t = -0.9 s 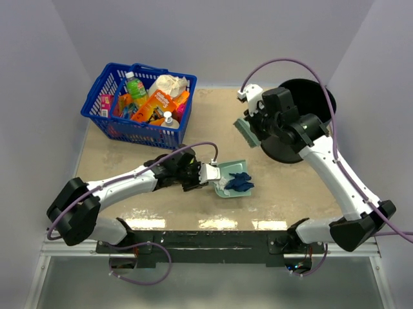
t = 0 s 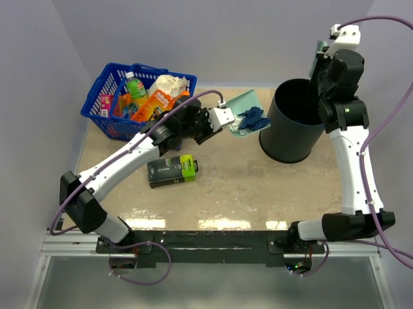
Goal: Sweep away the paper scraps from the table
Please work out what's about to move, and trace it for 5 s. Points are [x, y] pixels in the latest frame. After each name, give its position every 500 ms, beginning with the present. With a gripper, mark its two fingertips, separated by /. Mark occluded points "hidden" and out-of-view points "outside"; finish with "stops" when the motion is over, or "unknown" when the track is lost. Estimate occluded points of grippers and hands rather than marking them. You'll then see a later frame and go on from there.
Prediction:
green dustpan: [243, 114] [259, 80] [270, 58] [289, 59] [297, 66] [290, 69] [275, 54] [238, 79] [233, 138] [227, 153] [225, 158]
green hand brush: [321, 60] hidden hidden hidden hidden hidden hidden [334, 132] [304, 96] [273, 164] [267, 180]
blue paper scrap: [254, 119] [269, 84] [281, 61] [299, 65] [302, 79] [299, 98] hidden hidden hidden hidden hidden
white paper scrap: [237, 124] [255, 91] [268, 70] [279, 69] [285, 71] [288, 83] hidden hidden hidden hidden hidden
robot's left gripper: [212, 127]/[215, 133] [228, 99]/[231, 105] [241, 76]/[245, 82] [256, 76]/[259, 82] [263, 66]/[263, 73] [271, 63]/[268, 68] [249, 57]/[249, 62] [204, 87]/[207, 94] [203, 139]/[204, 146] [200, 155]/[202, 160] [200, 157]/[201, 162]
robot's right gripper: [322, 64]/[324, 64] [358, 94]/[359, 94] [353, 134]/[355, 135] [346, 140]/[348, 140] [345, 138]/[347, 138] [342, 135]/[343, 135] [339, 135]/[341, 135] [335, 126]/[337, 126] [314, 100]/[316, 99] [278, 171]/[278, 169] [273, 184]/[273, 183]

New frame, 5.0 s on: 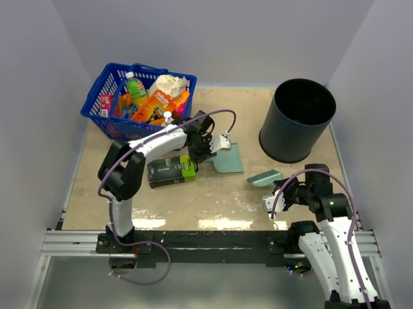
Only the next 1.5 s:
green hand brush: [267, 180] [265, 185] [263, 187] [262, 187]
robot's left gripper: [200, 157]/[201, 162] [199, 158]/[200, 171] [203, 150]/[204, 164] [196, 129]/[204, 150]
robot's right gripper: [273, 184]/[273, 183] [278, 202]/[272, 189] [284, 191]/[276, 167] [272, 151]/[284, 126]

